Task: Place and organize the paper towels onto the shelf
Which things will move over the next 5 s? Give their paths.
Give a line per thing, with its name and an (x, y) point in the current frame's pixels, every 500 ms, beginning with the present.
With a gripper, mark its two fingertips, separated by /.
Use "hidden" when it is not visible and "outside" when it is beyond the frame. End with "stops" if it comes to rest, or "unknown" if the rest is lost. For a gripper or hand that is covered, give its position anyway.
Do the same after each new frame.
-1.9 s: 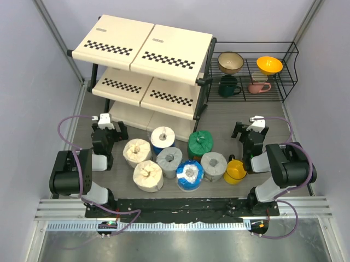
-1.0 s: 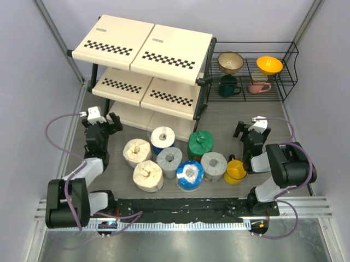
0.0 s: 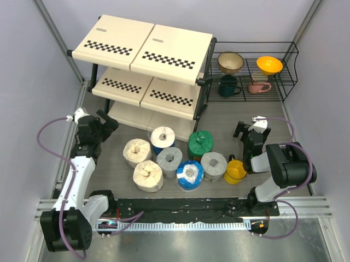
robot's left gripper: (102, 134)/(115, 121) (102, 137)/(116, 124) (99, 136)/(114, 123) (97, 136)/(112, 122) (96, 138)/(111, 125) (100, 140)/(115, 127) (113, 153)/(129, 141) (117, 159)/(132, 147) (121, 159)/(133, 150) (127, 156)/(134, 151) (123, 149)/(128, 145)
robot's right gripper: (240, 125)/(258, 129) (240, 125)/(258, 129) (248, 112)/(268, 117) (258, 107)/(276, 118) (253, 107)/(271, 119) (251, 110)/(269, 122) (249, 112)/(266, 124) (249, 113)/(266, 125) (249, 115)/(266, 127) stops

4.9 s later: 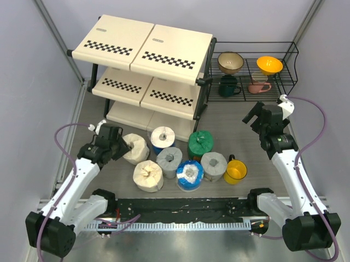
cream wrapped paper roll: (135, 149) (131, 136) (133, 124) (134, 116) (136, 113) (135, 110) (131, 108) (131, 105) stops
robot's left gripper: (124, 152)/(129, 148) (120, 139)/(125, 135) (119, 125)/(123, 121) (125, 119)/(129, 115) (127, 113)/(130, 109) (124, 116)/(127, 111) (121, 110)/(123, 105) (121, 112)/(125, 99) (120, 112)/(124, 99) (116, 133)/(124, 116) (118, 169)/(132, 156)

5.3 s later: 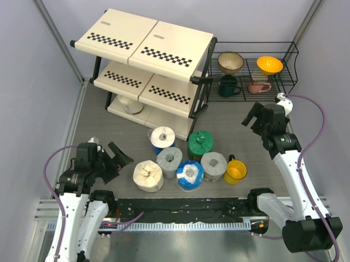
robot's left gripper: (119, 173)/(133, 160) (122, 172)/(135, 158) (125, 168)/(140, 157) (127, 171)/(142, 161) (128, 173)/(144, 165) (131, 176)/(147, 169) (135, 173)/(148, 167) (131, 177)/(145, 171) (132, 180)/(146, 175) (135, 166)/(148, 161) (130, 171)/(142, 166)
robot's right gripper: (247, 119)/(266, 128) (247, 118)/(266, 128) (246, 118)/(264, 128) (246, 118)/(264, 128) (245, 120)/(263, 130) (244, 120)/(262, 130) (244, 121)/(262, 131) stops

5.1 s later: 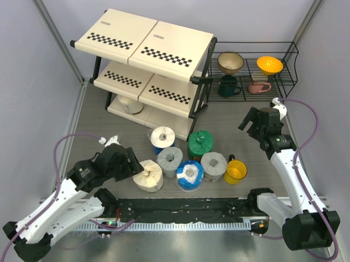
cream wrapped paper roll: (148, 176) (146, 170) (139, 153) (126, 138) (138, 121) (151, 115) (156, 112) stops
robot's left gripper: (131, 173)/(143, 169) (136, 179)/(146, 176) (134, 168)/(139, 166) (115, 145)/(120, 142) (130, 125)/(134, 122) (143, 117)/(148, 114) (146, 119)/(153, 110) (146, 121)/(155, 110) (144, 125)/(152, 113) (146, 125)/(152, 115) (147, 123)/(152, 112)

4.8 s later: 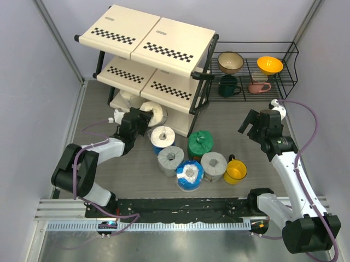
cream wrapped paper roll: (153, 114) (155, 113) (157, 111) (160, 109) stops
blue paper roll with white top: (163, 141) (163, 141) (163, 141) (163, 141) (163, 141) (163, 141) (164, 140) (164, 139) (164, 139) (161, 138) (153, 112)
robot's left gripper: (147, 124)/(152, 113) (147, 121)/(151, 110) (148, 113)/(151, 102) (151, 112)/(153, 101) (138, 115)/(139, 104) (141, 133)/(153, 123) (147, 147)/(162, 140) (148, 144)/(162, 137) (150, 143)/(164, 136) (149, 140)/(158, 135) (137, 114)/(147, 109)

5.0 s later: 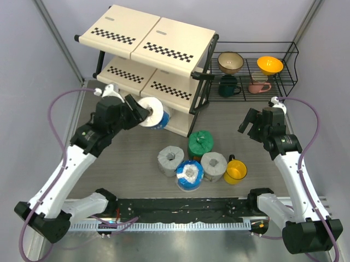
blue paper roll with white top: (154, 113) (138, 84) (136, 75) (135, 71) stops
robot's left gripper: (138, 116)/(148, 111) (124, 91)/(133, 84) (124, 80)/(131, 72) (121, 74)/(127, 65) (118, 75)/(127, 60) (125, 105)/(134, 92) (152, 167)/(167, 162) (168, 178)/(186, 175) (172, 178)/(189, 174) (179, 177)/(189, 174) (178, 177)/(186, 175)

